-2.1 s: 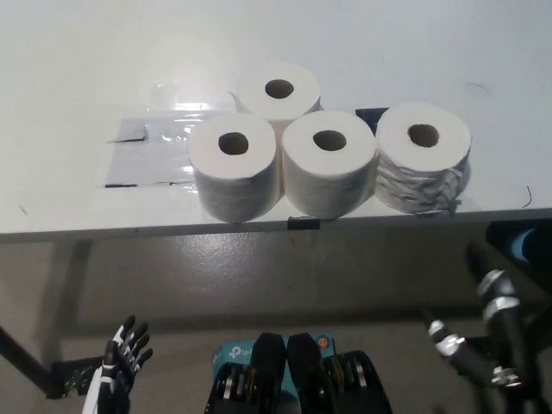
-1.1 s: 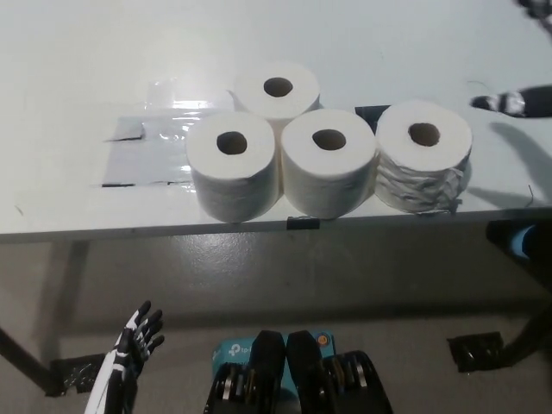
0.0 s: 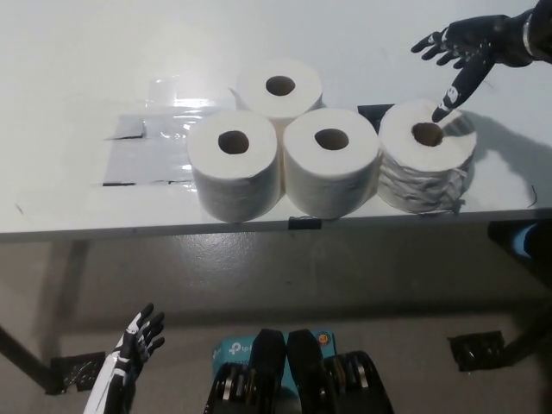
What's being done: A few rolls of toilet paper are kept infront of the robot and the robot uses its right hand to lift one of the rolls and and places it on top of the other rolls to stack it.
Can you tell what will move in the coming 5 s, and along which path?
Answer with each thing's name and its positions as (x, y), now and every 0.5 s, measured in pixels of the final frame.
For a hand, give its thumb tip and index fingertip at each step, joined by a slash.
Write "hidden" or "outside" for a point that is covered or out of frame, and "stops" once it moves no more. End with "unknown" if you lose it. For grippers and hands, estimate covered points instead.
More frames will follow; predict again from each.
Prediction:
left robot hand: (129, 333)/(152, 305) (126, 333)/(150, 304) (125, 331)/(148, 302) (124, 330)/(147, 301) (124, 330)/(147, 300) (123, 329)/(146, 300) (122, 328)/(145, 299) stops
right robot hand: (434, 119)/(412, 50) (432, 130)/(410, 62) (437, 135)/(413, 75) (432, 132)/(413, 66) (426, 130)/(402, 68) (425, 132)/(401, 70) (428, 132)/(404, 71) (431, 132)/(407, 70) (426, 138)/(402, 76) (423, 147)/(400, 97) (426, 146)/(407, 109)

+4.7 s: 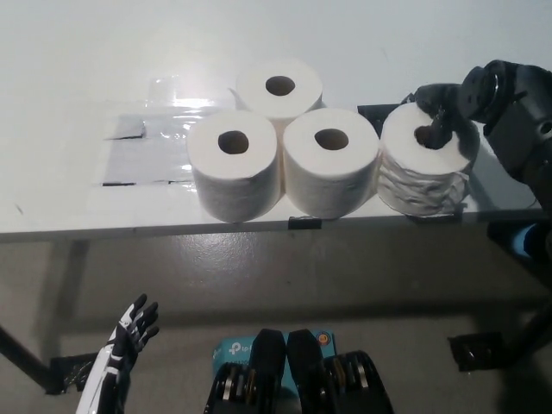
crumpled white toilet paper roll: (427, 160) (430, 155) (455, 148) (483, 152) (511, 130) (502, 82) (460, 56) (411, 44) (370, 50) (358, 48) (331, 63)
left robot hand: (121, 325)/(145, 295) (119, 324)/(143, 295) (110, 325)/(135, 294) (104, 325)/(129, 294) (102, 325)/(126, 294) (102, 325)/(126, 294) (102, 325)/(126, 294) (102, 325)/(127, 294) (103, 324)/(128, 293) stops
right robot hand: (423, 150)/(400, 109) (428, 143)/(411, 109) (473, 131)/(461, 97) (506, 155)/(503, 123) (530, 148)/(535, 121) (524, 97)/(526, 78) (485, 69)/(483, 51) (438, 52)/(434, 31) (398, 52)/(393, 23) (385, 45)/(377, 16) (356, 52)/(344, 20)

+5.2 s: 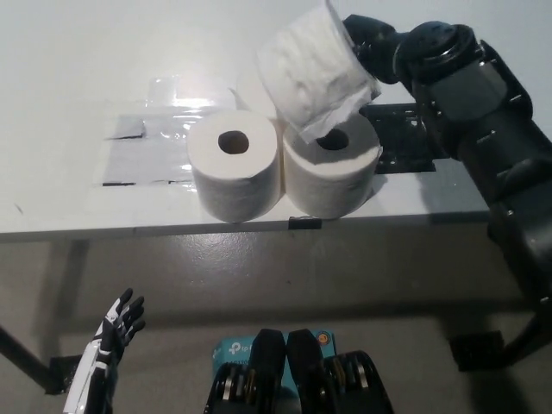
crumpled white toilet paper roll: (317, 73) (322, 80) (325, 79) (320, 87) (307, 87) (299, 87) (289, 88) (284, 89) stops
left robot hand: (107, 320)/(131, 290) (108, 316)/(132, 286) (109, 315)/(133, 285) (109, 313)/(134, 283) (112, 311)/(137, 281) (114, 308)/(139, 277) (118, 303)/(143, 274) (123, 302)/(148, 272) (127, 294)/(152, 265) (132, 275)/(157, 246) (137, 256)/(161, 227)
right robot hand: (340, 59)/(328, 26) (340, 59)/(323, 27) (340, 55)/(321, 20) (329, 65)/(311, 28) (316, 67)/(293, 18) (304, 67)/(284, 6) (287, 53)/(272, 2) (281, 29)/(267, 0) outside (357, 154)/(361, 63) (383, 250)/(400, 146)

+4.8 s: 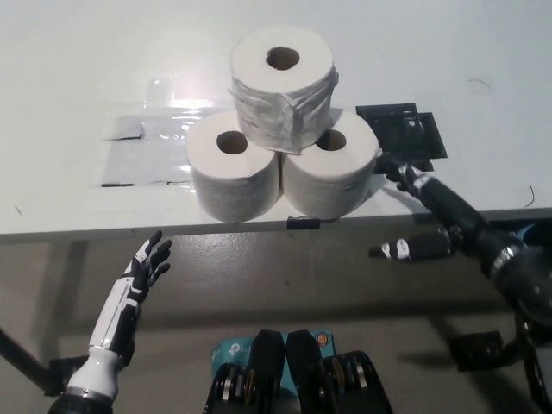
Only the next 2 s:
left robot hand: (136, 261)/(160, 232) (139, 248)/(163, 220) (131, 270)/(156, 242) (125, 285)/(150, 256) (121, 289)/(145, 260)
right robot hand: (370, 253)/(379, 158) (403, 245)/(430, 128) (400, 290)/(449, 187) (389, 323)/(446, 240) (381, 327)/(435, 253)

